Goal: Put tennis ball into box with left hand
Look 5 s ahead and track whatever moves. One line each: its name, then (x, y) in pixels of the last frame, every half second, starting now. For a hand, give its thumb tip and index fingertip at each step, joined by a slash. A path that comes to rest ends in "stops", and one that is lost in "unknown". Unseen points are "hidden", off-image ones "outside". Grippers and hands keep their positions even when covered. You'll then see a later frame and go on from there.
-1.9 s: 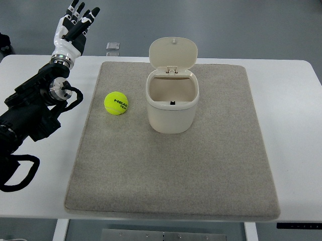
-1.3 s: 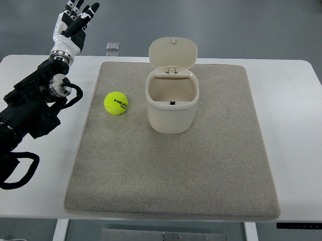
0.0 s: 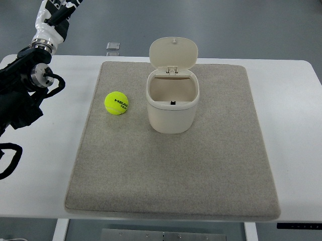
yellow tennis ball: (116, 103) (116, 103) (116, 103) (116, 103) (116, 103) (116, 103) (116, 103) (116, 103) (116, 102) (117, 102) (120, 94)
left robot hand: (86, 0)/(61, 0) (107, 30)/(103, 0) (108, 61)/(121, 31) (102, 86)/(128, 57) (95, 99)/(124, 72) (100, 106)/(128, 80) (105, 113)/(132, 87) (108, 116)/(135, 90) (109, 116)/(135, 90) (113, 118)/(137, 94) (115, 106)/(135, 87)

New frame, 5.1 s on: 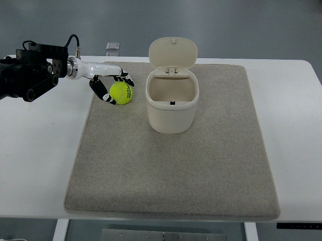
yellow tennis ball: (121, 93) (121, 93) (121, 93) (125, 84) (130, 68) (133, 65) (136, 63) (143, 61) (160, 61) (169, 64) (168, 64)
left robot hand: (115, 104)/(134, 86) (117, 105)/(134, 88) (116, 104)/(132, 88) (122, 96)/(136, 79) (131, 81)/(139, 59) (134, 79)/(143, 55) (136, 78)/(148, 51) (143, 77)/(156, 48) (162, 76)/(171, 48) (171, 79)/(180, 51) (170, 78)/(179, 51)

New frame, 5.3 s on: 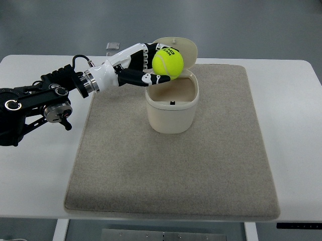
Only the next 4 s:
yellow tennis ball: (168, 64) (167, 84) (165, 103) stops
left robot hand: (170, 78)/(179, 51) (172, 79)/(181, 50) (175, 80)/(184, 50) (154, 46)/(153, 30) (120, 0)/(103, 0) (111, 0)/(90, 0) (103, 0)/(82, 0) (99, 2)/(77, 0) (95, 3)/(72, 0)

